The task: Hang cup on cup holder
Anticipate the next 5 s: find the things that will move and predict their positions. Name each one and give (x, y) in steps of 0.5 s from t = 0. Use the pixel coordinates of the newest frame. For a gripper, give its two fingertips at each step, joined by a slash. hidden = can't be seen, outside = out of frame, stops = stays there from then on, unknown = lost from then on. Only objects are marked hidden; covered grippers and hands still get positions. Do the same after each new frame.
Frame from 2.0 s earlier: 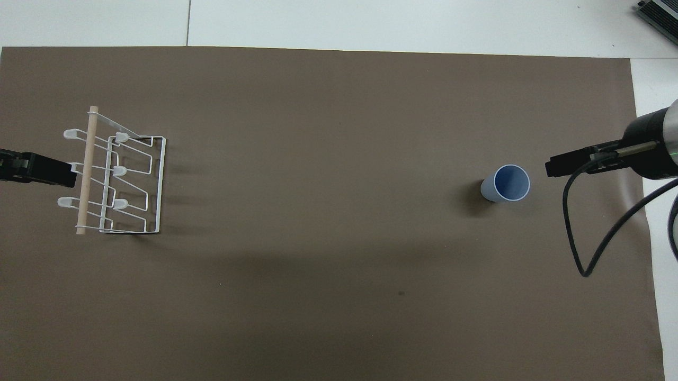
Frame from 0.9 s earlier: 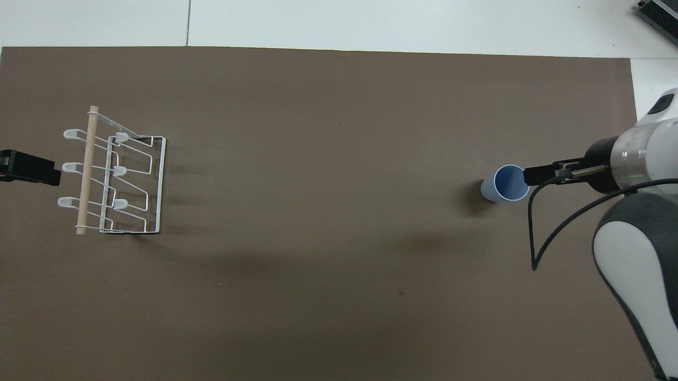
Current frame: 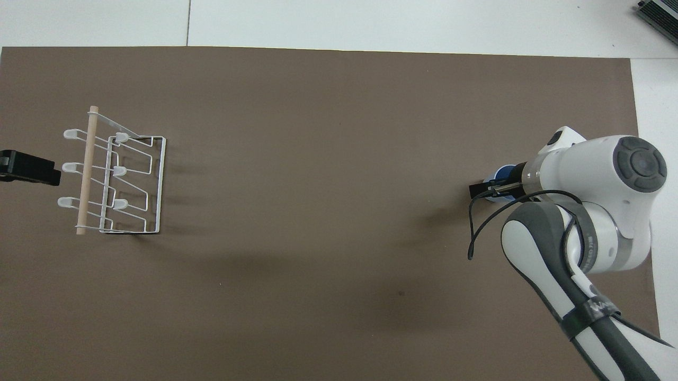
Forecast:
blue cup: (505, 184) (505, 184) (505, 187) (505, 169) (468, 155) (384, 163) (293, 188) (210, 216) (179, 224) (162, 219) (151, 216)
robot's left gripper: (52, 177)/outside (52, 177)/outside (52, 177)/outside (52, 177)/outside (52, 177)/outside (52, 177)/outside (54, 184)/outside (85, 188)/(28, 188) (114, 179)/(64, 213) (129, 184)/(92, 236) (140, 182)/(114, 240)
robot's right gripper: (513, 184)/(475, 191) (504, 190)/(472, 196) (491, 191)/(488, 192) (498, 177)/(495, 178) (473, 151)/(470, 152) (380, 159)/(377, 160) (271, 191)/(268, 191) (192, 208)/(188, 207) (161, 216)/(157, 215) (152, 207)/(149, 206) (139, 199)/(136, 197)

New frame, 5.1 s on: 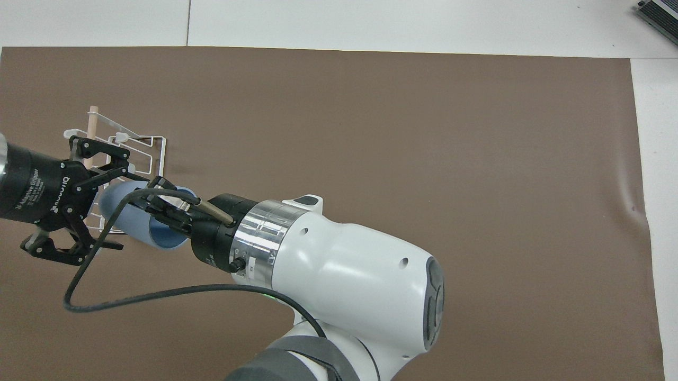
blue cup: (148, 215) (146, 215) (145, 216) (140, 221) (124, 223) (116, 216) (115, 210) (115, 205) (115, 201) (92, 179) (53, 140)
robot's left gripper: (143, 182)/(118, 241) (151, 181)/(130, 243) (152, 185)/(137, 233) (153, 192)/(135, 239) (125, 194)/(104, 238) (113, 184)/(88, 224) (102, 178)/(78, 216) (103, 173)/(79, 209) (102, 169)/(78, 206) (93, 153)/(71, 190) (35, 108)/(20, 148)
robot's right gripper: (138, 199)/(135, 197) (138, 198)/(135, 196) (137, 200)/(134, 198) (151, 203)/(129, 186) (171, 206)/(128, 175) (233, 162)/(184, 164) (317, 146)/(282, 172) (420, 168)/(389, 189) (499, 178)/(464, 186) (525, 190)/(491, 197) (549, 190)/(501, 197)

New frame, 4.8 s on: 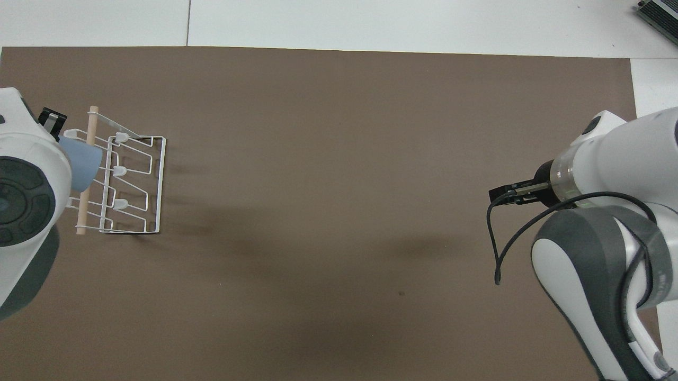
blue cup: (72, 163) (33, 116) (49, 106) (88, 130) (98, 135) (124, 144) hidden hidden hidden (136, 148) (136, 148)
robot's left gripper: (47, 130)/(28, 169) (43, 91)/(33, 131) (58, 86)/(46, 125) (91, 114)/(80, 149) (99, 115)/(87, 151) (105, 113)/(90, 154) (115, 107)/(90, 146) (140, 117)/(97, 144) (161, 140)/(105, 147) (131, 159)/(65, 161) (94, 176)/(25, 173)
robot's right gripper: (537, 192)/(498, 199) (555, 184)/(504, 191) (594, 180)/(537, 186) stops

